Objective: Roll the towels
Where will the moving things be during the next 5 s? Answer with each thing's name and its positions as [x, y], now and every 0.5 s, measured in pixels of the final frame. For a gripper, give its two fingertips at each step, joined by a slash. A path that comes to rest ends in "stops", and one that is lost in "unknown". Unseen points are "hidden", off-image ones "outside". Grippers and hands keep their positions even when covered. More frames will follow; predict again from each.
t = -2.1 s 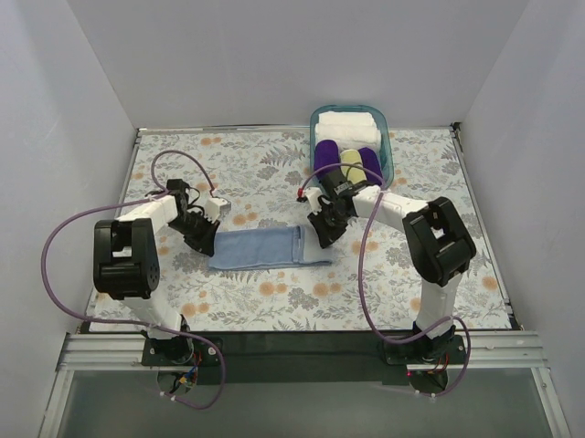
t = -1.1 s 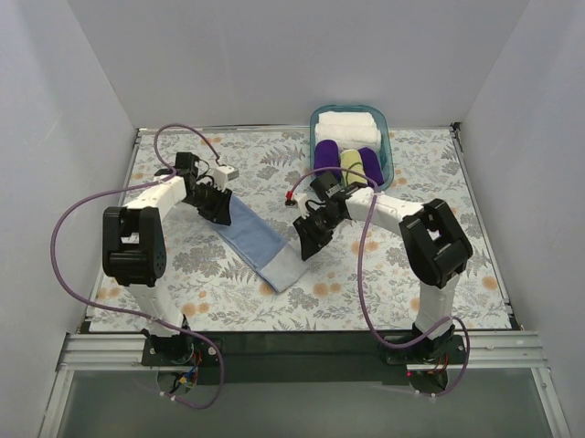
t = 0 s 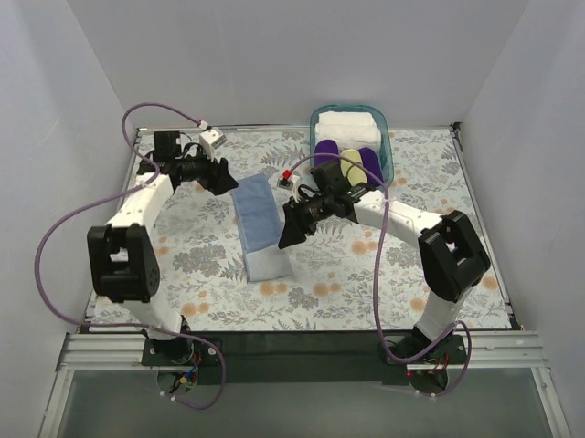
blue towel: [261, 228] [261, 228] [260, 228] [259, 238] [261, 249] [256, 245] stops
robot's left gripper: [228, 173]/[239, 184] [247, 232]/[253, 257] [263, 266]/[261, 284] [270, 282]/[270, 285] [264, 296]/[263, 299] [258, 277]/[257, 282] [256, 277]/[256, 283] [256, 276]/[256, 283] [251, 272]/[251, 284] [227, 237]/[230, 262] [255, 268]/[249, 290]
robot's right gripper: [278, 246]/[282, 240] [272, 263]/[276, 261] [275, 262]/[276, 262] [280, 271]/[281, 270] [277, 259]/[278, 259] [273, 276]/[274, 275] [280, 267]/[284, 261] [278, 282]/[282, 275] [273, 280]/[274, 279] [270, 280]/[271, 280] [268, 283]/[269, 282]

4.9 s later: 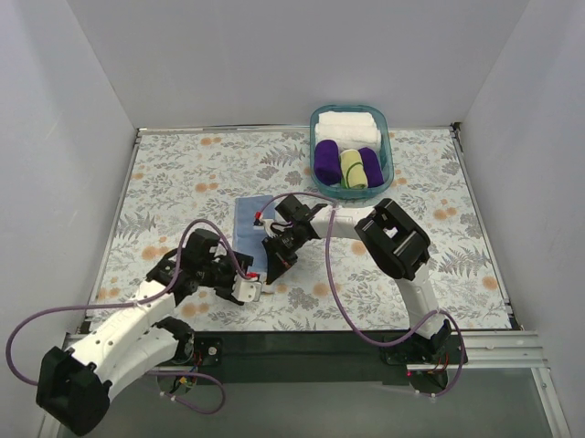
robot's left gripper: [252, 264]/[248, 286] [255, 280]/[250, 296] [257, 283]/[256, 286] [259, 285]/[259, 287] [258, 289]/[257, 290] [257, 289]/[257, 290] [250, 273]/[248, 278] [230, 247]/[231, 264] [246, 278]/[241, 296] [247, 289]/[246, 293] [249, 285]/[248, 289]
robot's right gripper: [268, 282]/[269, 282] [267, 283]/[268, 283] [280, 277]/[286, 271] [298, 277]/[303, 257] [270, 296]/[268, 277] [264, 296]/[264, 284] [268, 286]/[268, 284] [263, 291]/[264, 290] [261, 292]/[261, 291] [262, 285]/[262, 286] [285, 236]/[290, 232]

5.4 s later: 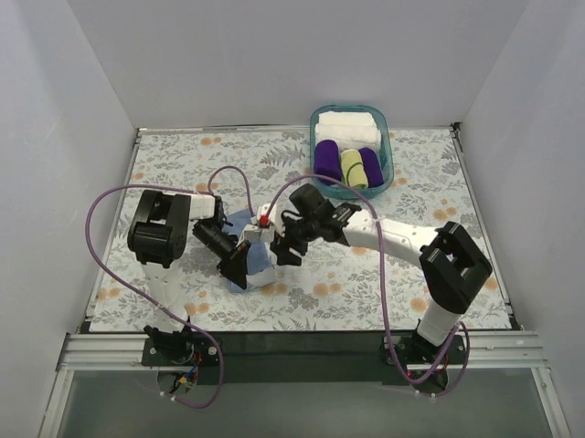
robot's left gripper: [248, 286]/[247, 288] [246, 287]/[246, 288] [244, 285]/[243, 288] [230, 253]/[230, 259] [235, 239]/[236, 243] [252, 231]/[253, 233] [253, 228]/[255, 231] [234, 187]/[239, 192] [212, 216]/[220, 238] [249, 267]/[244, 291] [250, 273]/[249, 278]
robot's right gripper: [278, 262]/[280, 243] [262, 283]/[257, 264] [258, 284]/[257, 281] [254, 283]/[253, 281] [254, 284]/[253, 282] [254, 286]/[253, 284] [255, 280]/[254, 278] [258, 280]/[258, 279] [258, 277]/[258, 276] [258, 276]/[259, 276] [261, 270]/[263, 268]

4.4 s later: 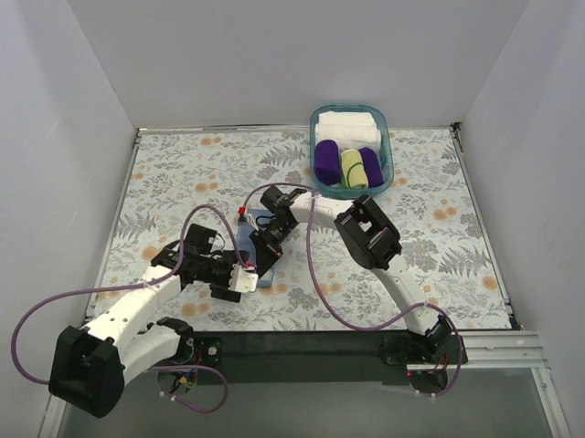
robot's left gripper: [247, 266]/[242, 291] [250, 273]/[248, 278] [254, 276]/[253, 281] [259, 278]/[259, 279] [257, 280]/[257, 280] [250, 263]/[250, 265] [175, 184]/[189, 207] [228, 239]/[229, 270] [256, 263]/[250, 285] [253, 269]/[251, 275] [252, 274]/[251, 280]
robot's right gripper: [258, 276]/[259, 276] [260, 273]/[260, 272] [288, 229]/[294, 218] [285, 257]/[289, 236] [271, 288]/[268, 268] [268, 280]/[267, 277] [264, 278]/[264, 275] [263, 276]/[263, 275] [264, 277]/[264, 276] [265, 277]/[266, 276] [271, 260]/[276, 256]

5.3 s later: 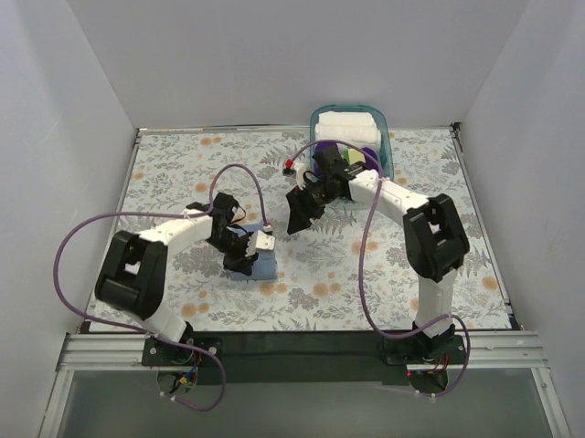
robot's left gripper: [251, 269]/[250, 274] [251, 267]/[251, 269] [251, 266]/[250, 268] [243, 250]/[242, 260] [208, 230]/[213, 247] [246, 257]/[243, 277] [252, 264]/[251, 270] [251, 268]/[250, 272] [251, 262]/[250, 264] stops
robot's right gripper: [288, 233]/[295, 223] [278, 269]/[280, 249] [264, 274]/[261, 255] [261, 267]/[260, 263] [259, 270]/[260, 268] [261, 269]/[262, 269] [262, 270]/[264, 269] [271, 257]/[278, 254] [286, 240]/[293, 226] [270, 276]/[268, 251] [260, 268]/[257, 258]

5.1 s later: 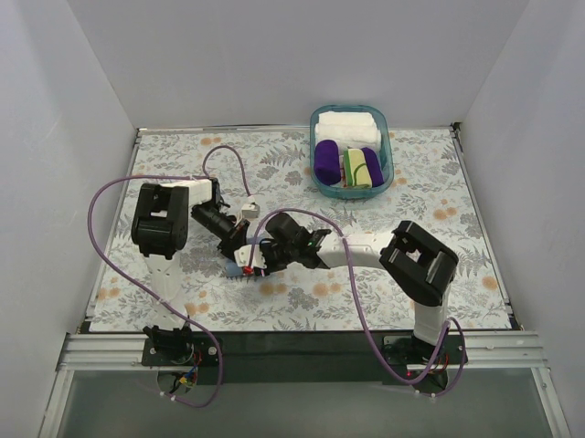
blue towel: [248, 258] [245, 256] [248, 261] [252, 266] [253, 268] [252, 266] [252, 264] [252, 261] [255, 260] [261, 257] [267, 254]
robot's left gripper: [250, 264]/[249, 266] [241, 246]/[240, 257] [212, 233]/[216, 256] [242, 261]/[237, 287] [253, 266]/[248, 283] [251, 269]/[250, 272] [254, 262]/[253, 265] [255, 259]/[254, 260] [257, 260]/[256, 261] [258, 257]/[257, 259] [239, 231]/[239, 239]
robot's right gripper: [259, 268]/[257, 259] [257, 263]/[256, 260] [258, 268]/[258, 267] [260, 272]/[261, 272] [262, 271]/[262, 271] [268, 262]/[273, 261] [291, 244]/[301, 232] [268, 272]/[269, 244] [266, 270]/[265, 245] [263, 261]/[263, 254] [271, 260]/[272, 254]

